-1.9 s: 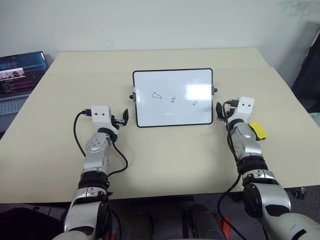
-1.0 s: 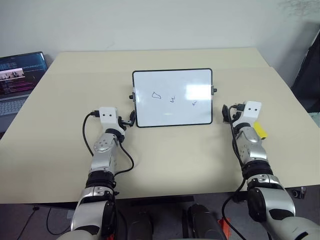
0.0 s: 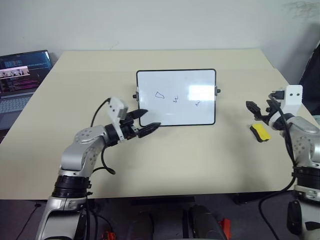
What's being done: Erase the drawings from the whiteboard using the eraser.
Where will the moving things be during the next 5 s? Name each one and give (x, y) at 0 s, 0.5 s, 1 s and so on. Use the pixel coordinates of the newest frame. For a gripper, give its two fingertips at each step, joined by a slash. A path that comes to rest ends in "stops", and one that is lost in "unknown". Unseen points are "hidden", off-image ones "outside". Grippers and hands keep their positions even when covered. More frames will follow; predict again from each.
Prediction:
yellow and black eraser: (259, 132) (259, 132) (259, 132) (259, 132) (259, 132) (253, 125) (227, 95) (179, 78) (156, 83) (156, 88) (153, 101)
left gripper: (161, 124)/(148, 110) (205, 144)/(197, 126) (224, 154)/(217, 134) (223, 153)/(216, 133) (221, 151)/(214, 132) (189, 134)/(181, 117) (162, 121)/(150, 106) (144, 113)/(130, 99) (138, 114)/(122, 96) (137, 114)/(120, 98) (136, 116)/(119, 100)
right gripper: (246, 102)/(267, 100) (254, 117)/(274, 116) (256, 126)/(274, 124) (255, 128)/(269, 126) (254, 130)/(264, 128) (250, 124)/(258, 121) (224, 95)/(232, 90) (176, 81)/(184, 73) (154, 88)/(163, 78) (153, 93)/(162, 83) (151, 105)/(160, 96)

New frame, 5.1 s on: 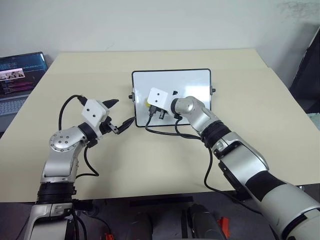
yellow and black eraser: (153, 104) hidden hidden (149, 104) hidden hidden (171, 70) (214, 106) (226, 104) (227, 97) (213, 90)
right gripper: (150, 108)/(159, 98) (156, 94)/(165, 85) (155, 92)/(164, 83) (146, 109)/(154, 99) (146, 108)/(154, 98) (153, 92)/(162, 83) (169, 74)/(177, 64) (210, 109)/(219, 100) (222, 108)/(231, 99) (223, 101)/(232, 91) (209, 94)/(218, 85)

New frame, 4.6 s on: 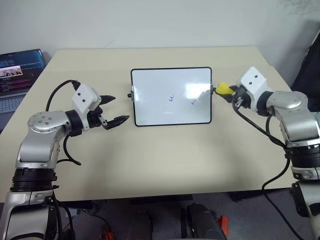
yellow and black eraser: (226, 91) (210, 90) (195, 89) (174, 90) (174, 86) (166, 101) (166, 110) (174, 96) (227, 108) (228, 108) (227, 105)
left gripper: (130, 116)/(115, 98) (135, 118)/(122, 100) (140, 121)/(128, 103) (145, 125)/(133, 107) (145, 126)/(132, 108) (145, 126)/(132, 109) (144, 126)/(132, 108) (142, 125)/(130, 107) (135, 125)/(123, 107) stops
right gripper: (222, 95)/(230, 86) (206, 94)/(215, 85) (191, 93)/(200, 84) (171, 94)/(179, 85) (171, 91)/(179, 81) (164, 105)/(172, 96) (164, 114)/(171, 104) (171, 100)/(179, 90) (223, 112)/(231, 103) stops

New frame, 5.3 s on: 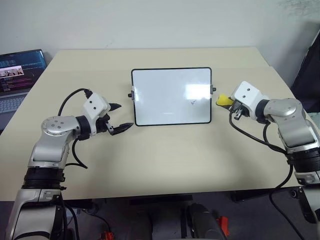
yellow and black eraser: (226, 102) (221, 94) (220, 92) (216, 92) (212, 93) (198, 92) (197, 90) (202, 92) (207, 95) (235, 107) (259, 126)
left gripper: (134, 123)/(122, 106) (134, 123)/(122, 105) (134, 123)/(122, 105) (135, 119)/(123, 100) (138, 112)/(125, 93) (139, 111)/(126, 92) (141, 115)/(128, 96) (140, 116)/(127, 97) (139, 116)/(126, 97) (143, 121)/(131, 102) (170, 133)/(162, 112)
right gripper: (223, 106)/(231, 97) (217, 98)/(226, 89) (216, 96)/(225, 87) (212, 96)/(221, 87) (208, 97)/(217, 88) (195, 96)/(203, 87) (195, 94)/(203, 85) (199, 96)/(207, 87) (204, 99)/(212, 90) (233, 110)/(241, 102) (257, 127)/(265, 122)

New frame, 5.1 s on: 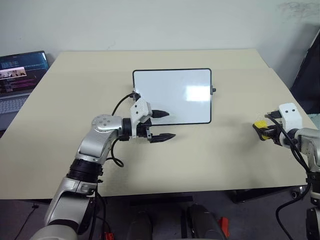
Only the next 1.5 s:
yellow and black eraser: (262, 130) (265, 134) (267, 135) (267, 135)
left gripper: (176, 135)/(170, 114) (178, 138)/(172, 117) (158, 127)/(147, 113) (135, 114)/(116, 108)
right gripper: (259, 130)/(267, 126) (254, 130)/(271, 127) (242, 122)/(263, 119) (228, 109)/(250, 110)

